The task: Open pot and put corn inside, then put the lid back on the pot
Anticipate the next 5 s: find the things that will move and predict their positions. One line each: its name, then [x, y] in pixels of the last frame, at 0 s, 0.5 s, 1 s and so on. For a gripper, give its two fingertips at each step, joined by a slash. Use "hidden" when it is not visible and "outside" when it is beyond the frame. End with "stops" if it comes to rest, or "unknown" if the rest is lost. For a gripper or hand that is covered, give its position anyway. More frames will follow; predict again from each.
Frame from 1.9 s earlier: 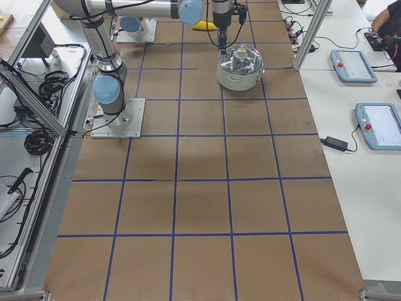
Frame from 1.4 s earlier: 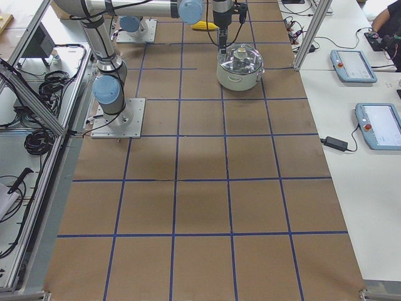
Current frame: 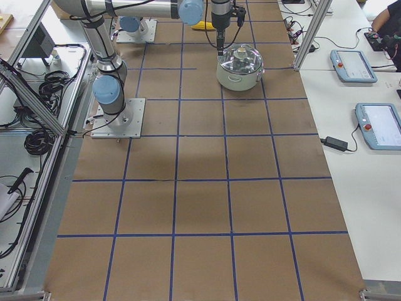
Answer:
glass pot lid: [241, 59] [241, 59] [241, 59] [241, 59] [241, 59] [241, 59] [240, 56] [239, 51] [237, 45] [234, 40] [230, 34]
robot's left gripper: outside outside outside outside outside outside outside outside outside outside [208, 3]/[205, 10]
robot's right gripper: [222, 43]/[221, 55] [224, 39]/[224, 52] [232, 35]/[234, 47] [239, 38]/[241, 49] [242, 46]/[244, 57] [242, 48]/[245, 58] [242, 50]/[244, 58] [241, 48]/[243, 54] [241, 35]/[243, 41] [237, 26]/[239, 32] [233, 25]/[235, 31]

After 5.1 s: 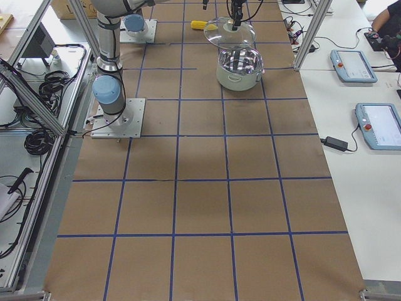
glass pot lid: [230, 33] [227, 37] [224, 41] [222, 43] stops
yellow corn cob: [204, 26] [204, 26] [204, 26] [205, 25] [206, 24] [212, 22] [224, 22] [236, 21] [243, 30] [244, 43] [241, 51]
robot's left gripper: [206, 4]/[204, 11] [204, 17]/[202, 24] [205, 22]/[203, 30] [203, 23]/[201, 31] [203, 26]/[202, 30] [207, 23]/[207, 26] [217, 19]/[217, 21] [229, 20]/[229, 22] [240, 34]/[241, 36] [241, 45]/[242, 47] [238, 54]/[239, 56]
robot's right gripper: [233, 25]/[234, 31] [229, 28]/[230, 35] [226, 33]/[227, 40] [226, 34]/[226, 41] stops

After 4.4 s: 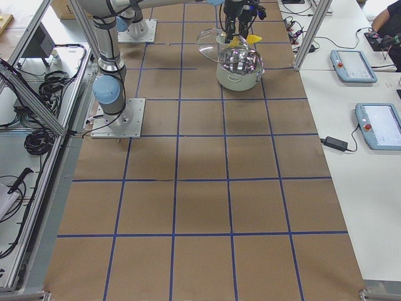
glass pot lid: [222, 45] [222, 46] [222, 46] [222, 46] [223, 46] [226, 44] [230, 41] [234, 45] [238, 52] [240, 55] [240, 56]
yellow corn cob: [245, 41] [242, 49] [240, 53] [239, 58] [239, 69] stops
robot's left gripper: [241, 43]/[242, 45] [239, 52]/[240, 54] [237, 57]/[238, 60] [237, 57]/[238, 62] [238, 52]/[240, 61] [241, 42]/[244, 50] [239, 18]/[241, 27] outside/[224, 3] outside outside outside
robot's right gripper: [227, 37]/[227, 44] [226, 37]/[227, 44] [226, 38]/[227, 44] [226, 38]/[227, 44] [227, 39]/[227, 45] [227, 35]/[228, 42] [232, 32]/[233, 39] [238, 37]/[239, 43] [241, 45]/[243, 51] [242, 49]/[244, 55] [242, 50]/[244, 55]

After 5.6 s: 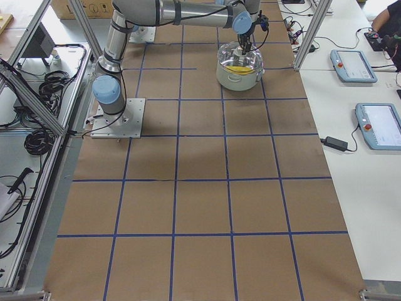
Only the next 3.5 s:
robot's right gripper: [242, 49]/[244, 55] [242, 50]/[244, 56] [243, 48]/[245, 55] [245, 46]/[247, 53] [245, 35]/[249, 46] [232, 39]/[234, 51] [223, 46]/[225, 59] [223, 45]/[225, 58]

